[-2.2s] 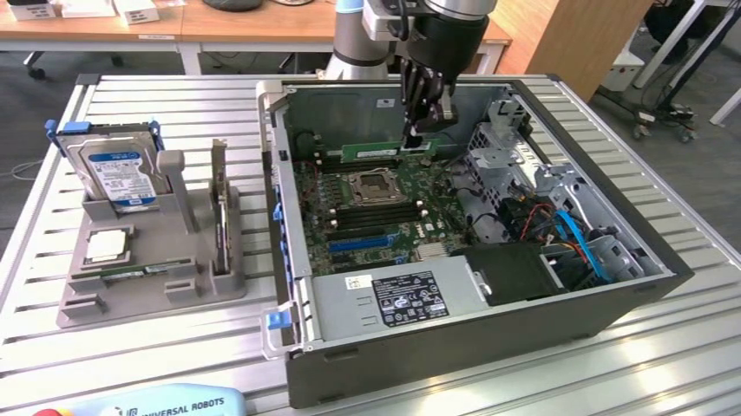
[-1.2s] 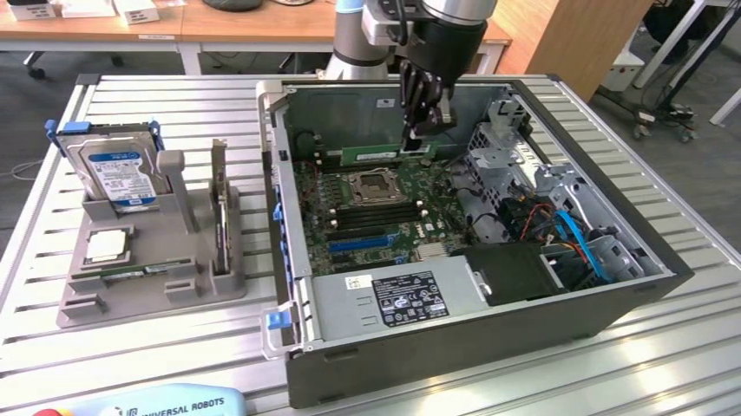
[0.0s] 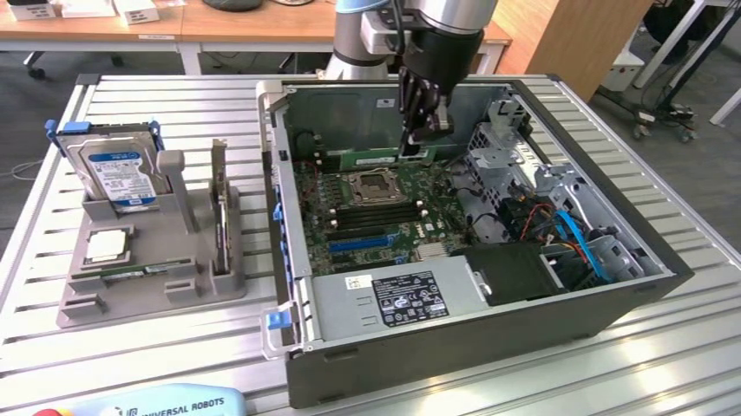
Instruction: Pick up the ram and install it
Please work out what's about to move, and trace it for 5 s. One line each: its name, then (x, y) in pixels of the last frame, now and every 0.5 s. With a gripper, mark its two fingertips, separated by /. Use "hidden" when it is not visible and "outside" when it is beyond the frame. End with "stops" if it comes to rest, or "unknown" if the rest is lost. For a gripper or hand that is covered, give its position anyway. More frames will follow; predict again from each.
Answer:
green RAM stick: (388, 158) (388, 159) (388, 161) (389, 162) (389, 163) (389, 165) (390, 167) (390, 169) (389, 171) stops
black robot gripper: (411, 155)/(410, 151) (411, 156)/(410, 153) (412, 157)/(410, 154) (412, 158)/(411, 155) (412, 159)/(411, 156) (412, 161)/(411, 158) (412, 163)/(411, 160) (412, 165)/(411, 162) (411, 168)/(410, 164) stops

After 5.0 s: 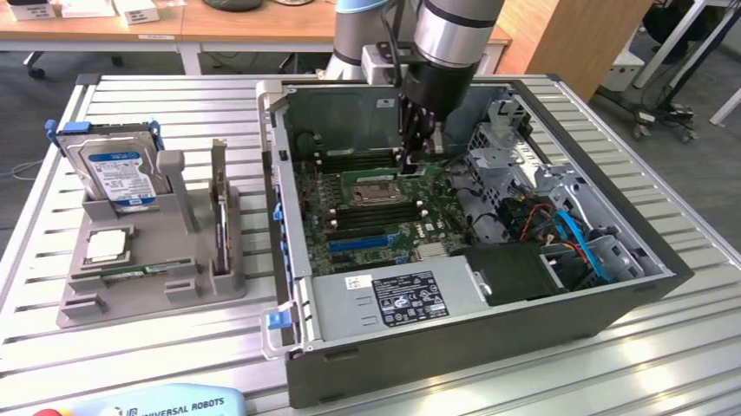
black robot gripper: (410, 172)/(409, 169) (409, 174)/(408, 170) (409, 176)/(408, 172) (409, 177)/(408, 173) (409, 178)/(408, 174) (408, 181)/(407, 177) (408, 183)/(406, 180) stops

